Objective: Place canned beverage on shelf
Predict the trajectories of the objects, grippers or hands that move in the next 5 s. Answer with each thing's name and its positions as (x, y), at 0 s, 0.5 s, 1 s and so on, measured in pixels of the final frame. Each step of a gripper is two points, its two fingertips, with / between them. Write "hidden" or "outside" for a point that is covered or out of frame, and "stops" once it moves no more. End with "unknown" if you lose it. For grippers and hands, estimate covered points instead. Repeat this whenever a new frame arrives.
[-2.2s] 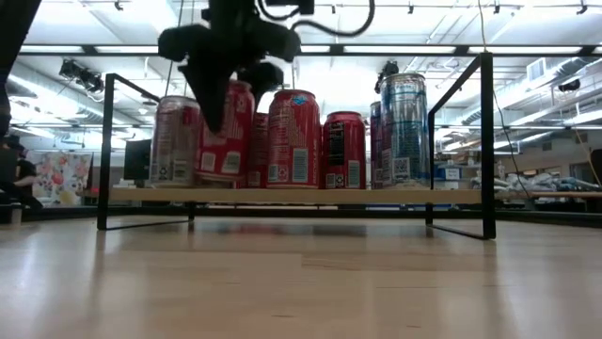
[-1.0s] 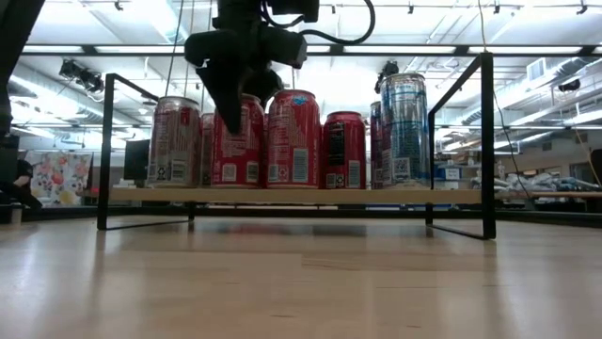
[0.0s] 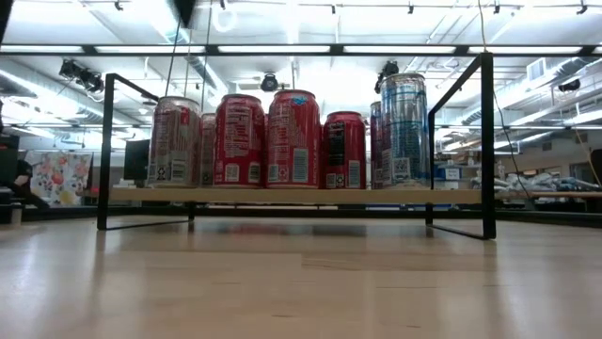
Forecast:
red Coke Zero can with black lettering: hidden hidden hidden hidden hidden hidden hidden hidden (229, 100) (267, 121) (304, 141)
robot's left gripper: (204, 39)/outside outside outside outside outside outside outside (50, 143)/(23, 128) (256, 107)/(275, 74) (279, 140)/(299, 119) (295, 166)/(310, 147)
robot's right gripper: outside outside outside outside outside outside outside outside outside/(398, 5) outside outside

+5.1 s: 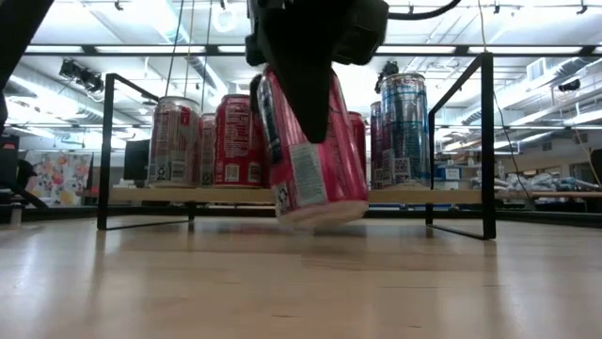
red Coke Zero can with black lettering: (311, 145) (312, 153) (313, 158) stops
robot's left gripper: (294, 167)/(307, 147) (293, 185)/(300, 168) (299, 154)/(308, 134) (282, 106)/(282, 82) (287, 27)/(272, 22) outside outside outside outside stops
robot's right gripper: outside outside outside outside outside outside outside/(319, 1) (268, 8)/(283, 40) (264, 69)/(285, 92) (265, 75)/(301, 100) (270, 113)/(310, 132)

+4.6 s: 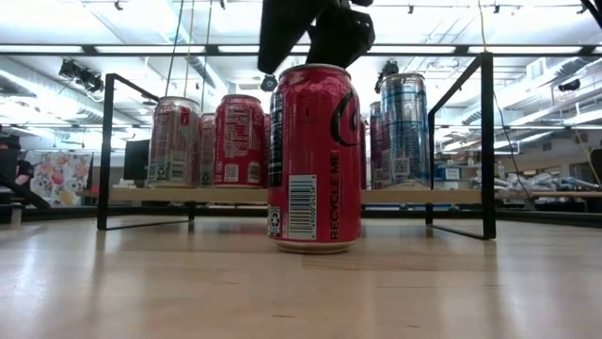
red Coke Zero can with black lettering: (315, 159) (315, 159) (321, 159) (329, 129) (336, 98) (344, 68) (342, 77) (347, 98) (350, 119) (352, 132) (352, 134)
robot's right gripper: (265, 74)/(301, 101) (269, 114)/(309, 135) (289, 121)/(311, 138) (359, 109)/(315, 125) (349, 58)/(308, 68) (350, 48)/(314, 63) (338, 25)/(307, 48) (351, 67)/(326, 83) (346, 88)/(328, 103) (347, 105)/(332, 117) (346, 110)/(331, 119)

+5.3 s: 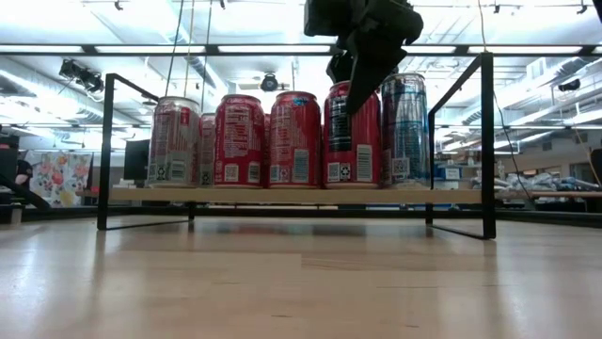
robot's right gripper: (346, 111)/(333, 119) (347, 112)/(334, 120) (350, 112)/(333, 118) (339, 77)/(325, 84) (341, 69)/(327, 66) (348, 99)/(333, 77) (351, 99)/(335, 78) (351, 98)/(335, 75) stops

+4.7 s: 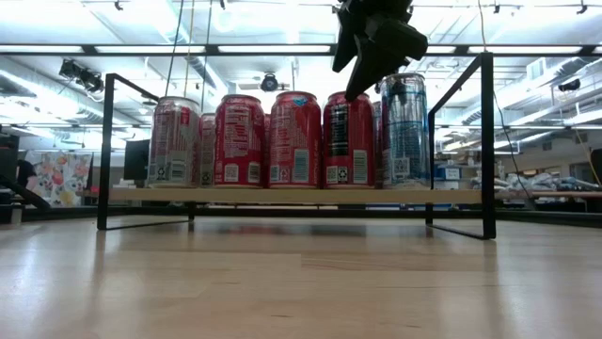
robot's right gripper: (347, 98)/(337, 71) (347, 83)/(335, 60) (389, 104)/(366, 75) (396, 105)/(371, 71) (408, 128)/(378, 89) (411, 138)/(392, 111) (424, 159)/(410, 138) (422, 161)/(409, 142) (421, 166)/(407, 143) stops

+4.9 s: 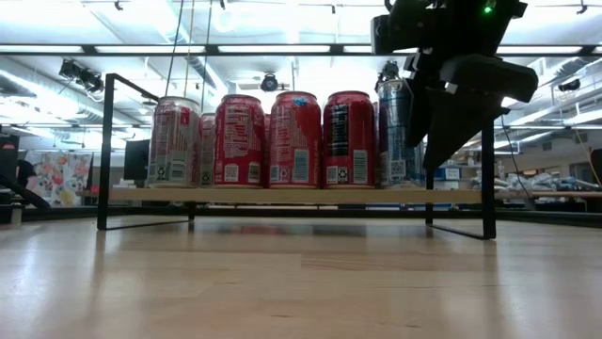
robot's left gripper: outside outside outside outside (155, 40)/(144, 23) (148, 68)/(136, 53) (151, 70)/(136, 53) (135, 60)/(111, 42) stops
robot's right gripper: (420, 167)/(407, 144) (416, 113)/(404, 105) (410, 28)/(408, 57) (449, 26)/(441, 55) (480, 45)/(465, 76) (487, 57)/(470, 89) (486, 55)/(470, 85) (476, 66)/(471, 94) stops

